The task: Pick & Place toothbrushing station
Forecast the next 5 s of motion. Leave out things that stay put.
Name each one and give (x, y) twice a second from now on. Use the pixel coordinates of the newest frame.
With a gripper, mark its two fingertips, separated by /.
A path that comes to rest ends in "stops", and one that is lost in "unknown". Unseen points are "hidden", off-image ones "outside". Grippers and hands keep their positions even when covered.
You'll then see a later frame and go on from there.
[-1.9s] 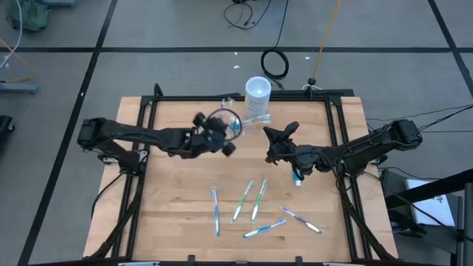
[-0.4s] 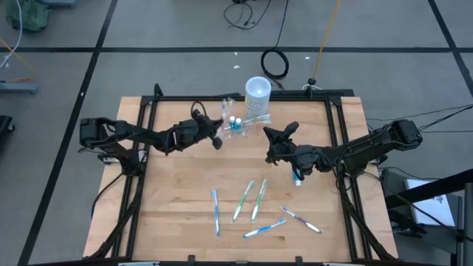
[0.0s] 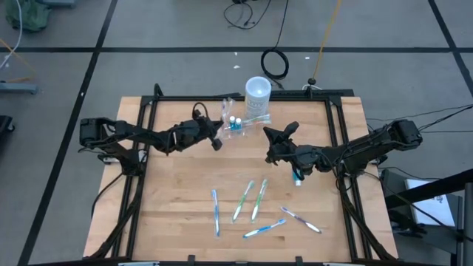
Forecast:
robot's left gripper: (223, 122)/(224, 124) (219, 119)/(223, 123) (217, 120)/(223, 128) (226, 143)/(228, 151) stops
robot's right gripper: (265, 128)/(265, 128) (265, 128)/(265, 128) (252, 144)/(253, 142) (248, 164)/(248, 160) (259, 182)/(259, 173) (268, 179)/(271, 174) (265, 181)/(268, 176) (259, 184)/(261, 179) (258, 185)/(260, 180) (252, 191)/(254, 185) (254, 184)/(254, 182)

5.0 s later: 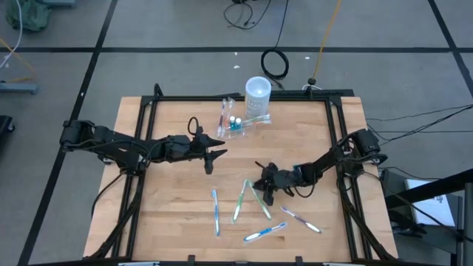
green wrapped toothbrush: (259, 199) (255, 169) (253, 139) (254, 110) (251, 117) stops
robot's left gripper: (225, 143)/(227, 150) (225, 143)/(227, 150) (225, 143)/(227, 150) (225, 143)/(227, 151) (225, 144)/(227, 151) (224, 145)/(226, 152) (223, 145)/(226, 152) (223, 145)/(226, 152) (224, 148)/(226, 154) (223, 175)/(223, 182) (201, 203)/(205, 206)
robot's right gripper: (254, 184)/(254, 182) (249, 163)/(249, 163) (257, 122)/(257, 122) (255, 101)/(255, 101) (250, 108)/(250, 108) (249, 115)/(250, 114) (248, 118)/(251, 113) (252, 114)/(256, 109) (245, 129)/(247, 123) (249, 141)/(250, 136) (251, 146)/(252, 140)

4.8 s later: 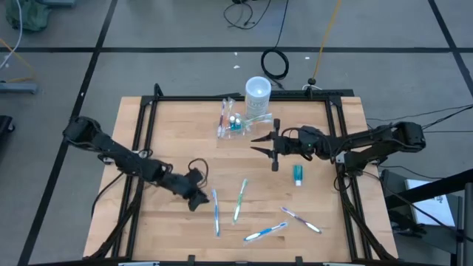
blue wrapped toothbrush: (216, 213) (216, 213) (217, 213) (218, 213) (227, 204) (217, 152) (213, 116) (222, 119) (223, 121) (221, 124) (221, 125)
robot's left gripper: (207, 196)/(209, 201) (209, 202)/(213, 204) (214, 199)/(218, 201) (216, 199)/(217, 200) (226, 197)/(226, 197) (222, 132)/(222, 132) (217, 105)/(217, 105) (222, 117)/(222, 117) (221, 123)/(223, 125) (218, 126)/(222, 130) (221, 136)/(224, 141)
robot's right gripper: (251, 146)/(252, 140) (251, 146)/(252, 140) (251, 145)/(252, 140) (251, 145)/(252, 141) (252, 146)/(252, 142) (252, 147)/(252, 142) (251, 146)/(252, 142) (252, 146)/(252, 142) (252, 146)/(252, 142) (252, 152)/(252, 148) (255, 173)/(253, 163)

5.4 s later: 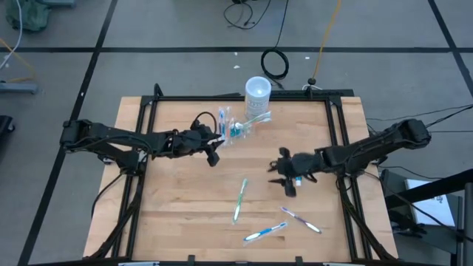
purple and white wrapped toothbrush: (302, 220) (302, 220) (301, 220) (300, 220) (300, 219) (297, 211) (287, 187) (281, 164) (272, 149) (261, 135) (256, 122)
robot's right gripper: (268, 180)/(267, 171) (294, 214)/(294, 206) (293, 213)/(294, 205) (290, 219)/(291, 212) (289, 216)/(289, 213) (286, 210)/(286, 210) (276, 188)/(276, 188) (269, 154)/(269, 154) (262, 147)/(262, 147) (249, 129)/(249, 129) (249, 115)/(249, 115)

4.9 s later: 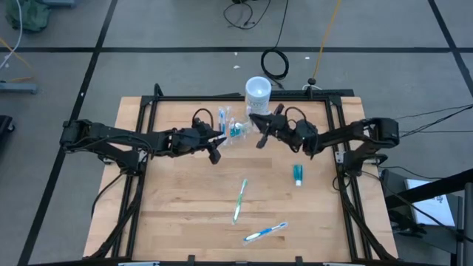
blue wrapped toothbrush: (221, 125) (221, 125) (221, 125) (223, 128) (226, 130) (228, 132) stops
purple and white wrapped toothbrush: (258, 123) (249, 118) (247, 116) (246, 119) (245, 122) (246, 124) (249, 126) (252, 127) stops
robot's left gripper: (223, 133)/(226, 138) (224, 133)/(227, 137) (224, 133)/(227, 137) (224, 133)/(227, 137) (224, 133)/(227, 137) (224, 133)/(227, 137) (224, 133)/(227, 137) (224, 132)/(227, 137) (225, 130)/(228, 135) (226, 148)/(228, 152) (232, 181)/(234, 185)
robot's right gripper: (250, 114)/(250, 114) (242, 113)/(242, 113) (243, 109)/(243, 109) (244, 106)/(244, 106) (243, 116)/(243, 116) (247, 115)/(247, 114) (250, 120)/(250, 120) (253, 123)/(256, 120) (258, 128)/(263, 123) (265, 156)/(268, 149) (268, 161)/(270, 154)

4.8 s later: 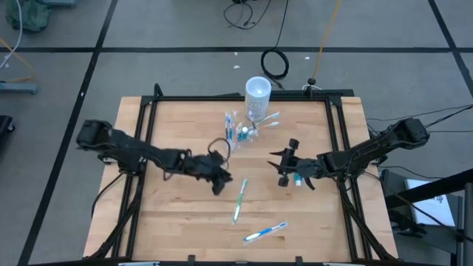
green wrapped toothbrush: (240, 200) (240, 201) (242, 202) (242, 202) (242, 202) (243, 203) (241, 197) (231, 156) (228, 126) (228, 136) (229, 135)
robot's left gripper: (230, 174)/(232, 178) (236, 189)/(239, 192) (244, 187)/(247, 190) (244, 186)/(247, 190) (243, 186)/(246, 189) (242, 189)/(245, 193) (242, 189)/(243, 189) (239, 151)/(239, 151) (229, 117)/(229, 117) (230, 132)/(230, 132) (232, 133)/(233, 135)

